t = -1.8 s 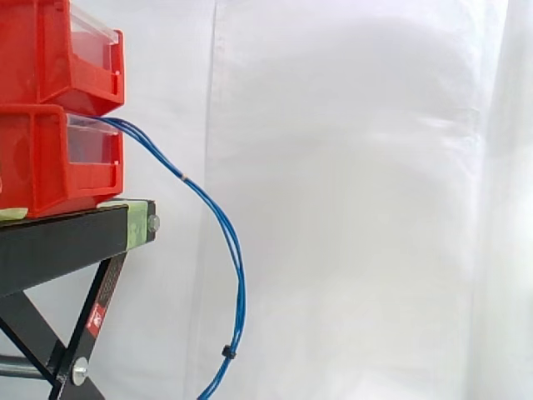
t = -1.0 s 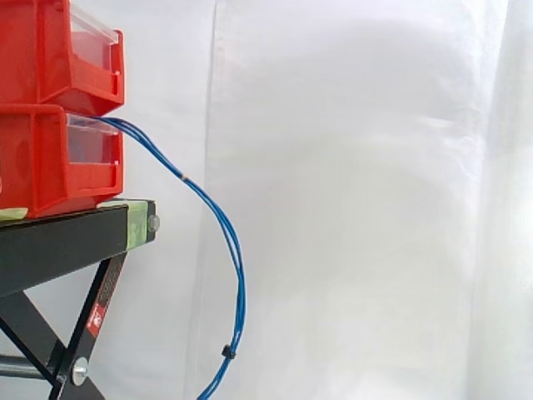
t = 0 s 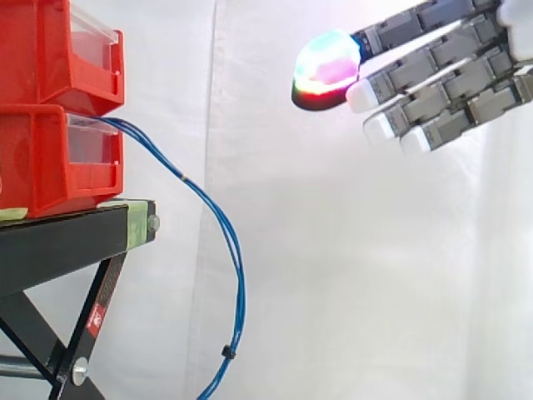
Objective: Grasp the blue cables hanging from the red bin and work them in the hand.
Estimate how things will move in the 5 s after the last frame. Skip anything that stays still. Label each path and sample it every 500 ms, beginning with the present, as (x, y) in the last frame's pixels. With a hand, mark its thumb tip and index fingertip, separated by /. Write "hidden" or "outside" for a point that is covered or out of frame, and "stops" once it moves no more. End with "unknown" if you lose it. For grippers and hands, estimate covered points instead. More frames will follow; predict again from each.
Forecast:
five-fingered robot hand: (429, 0)/(303, 78) (451, 25)/(322, 132) (447, 91)/(323, 208) (397, 119)/(280, 226) (350, 121)/(238, 221) (314, 182)/(212, 273) (292, 220)/(197, 303) (295, 225)/(207, 300) (306, 223)/(220, 297) (291, 219)/(209, 283) (273, 228)/(190, 294)

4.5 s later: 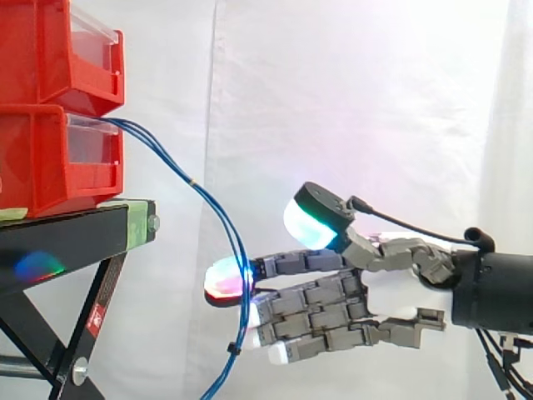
blue cable bundle: (232, 233) (224, 241) (217, 249) (212, 255) (253, 243) (272, 217) (276, 210) (280, 203) (281, 207) (287, 184) (286, 159)
five-fingered robot hand: (291, 219)/(209, 283) (273, 228)/(190, 294) (255, 236)/(172, 306) (241, 242)/(157, 315) (232, 230)/(135, 311) (242, 188)/(146, 289) (231, 159)/(146, 259) (219, 130)/(146, 228) (217, 136)/(160, 237) (219, 100)/(168, 189) (211, 69)/(164, 148)

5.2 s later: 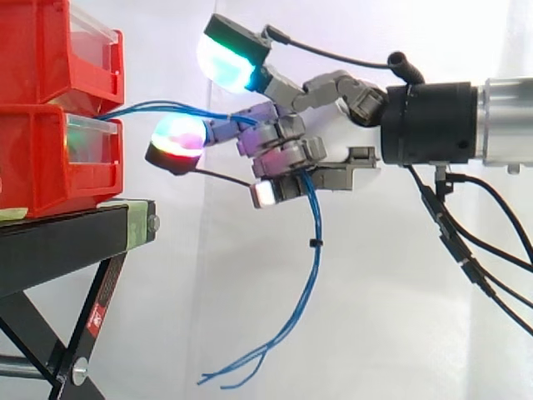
blue cable bundle: (283, 149) (286, 149) (292, 157) (292, 152) (288, 145) (283, 138) (283, 137) (284, 140) (286, 140) (286, 137) (286, 132)
five-fingered robot hand: (205, 59)/(160, 133) (202, 64)/(165, 136) (211, 81)/(180, 146) (227, 103)/(205, 161) (220, 100)/(201, 156) (207, 90)/(189, 146) (202, 91)/(189, 142) (204, 99)/(196, 141) (206, 103)/(202, 140) (208, 101)/(204, 139) (208, 99)/(206, 135)

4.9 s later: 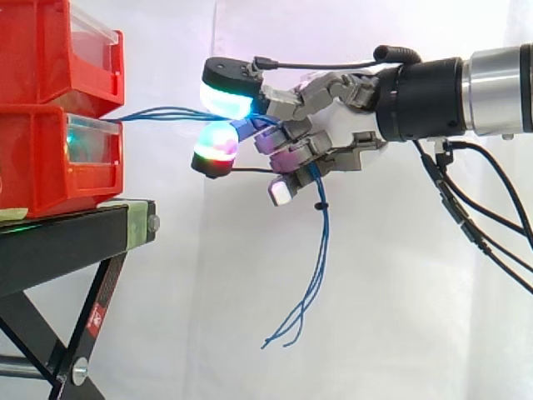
blue cable bundle: (286, 135) (282, 118) (281, 117) (289, 102) (297, 103) (301, 111) (297, 113) (291, 114) (289, 115) (290, 119) (290, 121)
five-fingered robot hand: (209, 100)/(207, 138) (203, 93)/(204, 123) (202, 99)/(202, 125) (218, 88)/(216, 113) (231, 93)/(228, 117) (234, 98)/(231, 124) (223, 95)/(220, 124) (210, 94)/(206, 123) (207, 98)/(199, 128) (210, 103)/(198, 132) (211, 104)/(196, 134)

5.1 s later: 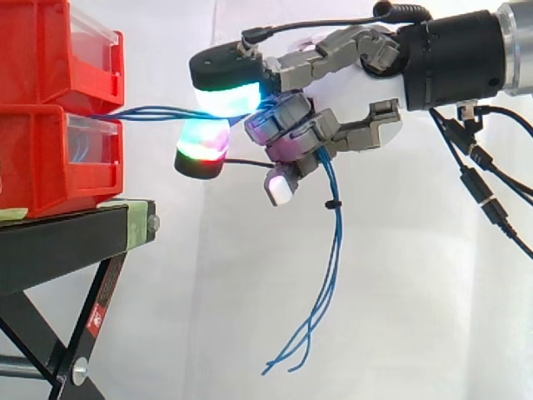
blue cable bundle: (290, 120) (288, 119) (288, 118) (298, 121) (303, 125) (297, 128) (294, 121) (291, 103) (293, 103) (298, 110) (298, 111)
five-fingered robot hand: (211, 103)/(195, 133) (223, 130)/(184, 126) (221, 91)/(188, 119) (226, 90)/(214, 128) (234, 108)/(229, 137) (238, 116)/(239, 140) (236, 112)/(240, 133) (226, 87)/(233, 116) (226, 86)/(234, 117) (229, 105)/(237, 126) (228, 104)/(238, 126)

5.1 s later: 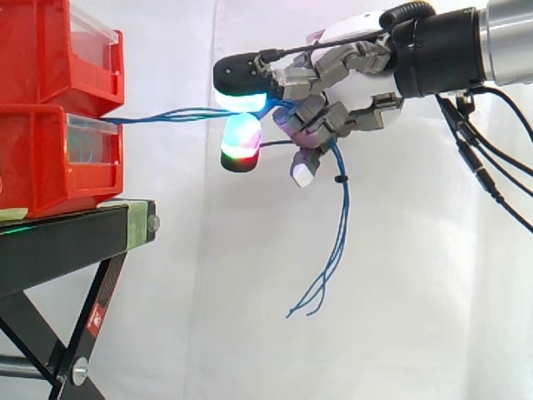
five-fingered robot hand: (227, 102)/(238, 126) (229, 110)/(238, 129) (232, 113)/(239, 130) (235, 115)/(240, 130) (236, 117)/(240, 132) (235, 116)/(238, 132) (234, 113)/(237, 132) (232, 105)/(239, 129) (233, 109)/(241, 131) (235, 112)/(240, 130) (236, 107)/(240, 123)

